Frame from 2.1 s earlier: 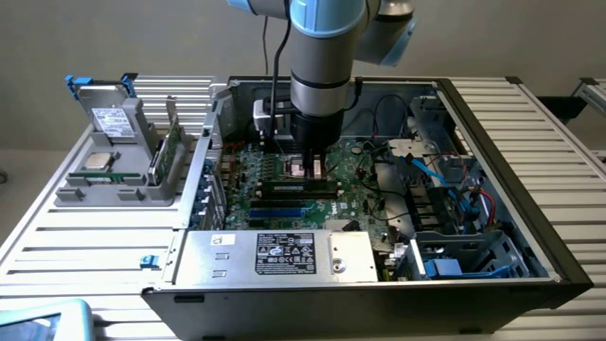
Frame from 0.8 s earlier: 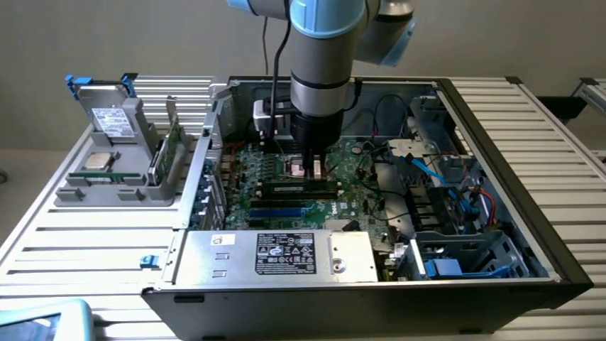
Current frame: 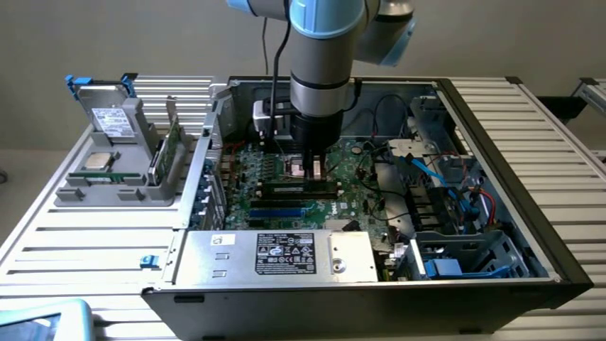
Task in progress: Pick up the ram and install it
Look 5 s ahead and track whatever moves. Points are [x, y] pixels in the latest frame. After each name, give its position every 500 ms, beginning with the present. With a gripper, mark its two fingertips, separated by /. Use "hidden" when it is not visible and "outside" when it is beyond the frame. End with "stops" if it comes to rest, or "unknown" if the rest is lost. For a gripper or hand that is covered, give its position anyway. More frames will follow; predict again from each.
gripper: [309, 187]/[310, 189] [309, 187]/[310, 189] [309, 188]/[309, 190] [309, 185]/[310, 191] [311, 178]/[312, 183] [318, 173]/[319, 179] stops

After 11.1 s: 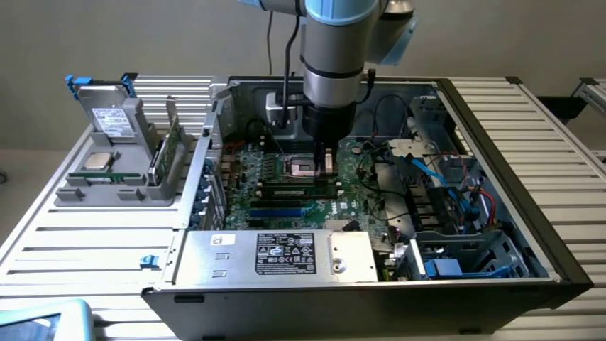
gripper: [320, 184]/[320, 185] [320, 186]/[320, 186] [320, 187]/[320, 187] [320, 187]/[320, 188] [320, 187]/[320, 188] [318, 182]/[319, 182] [311, 181]/[311, 181] [303, 182]/[303, 182] [301, 184]/[301, 184] stops

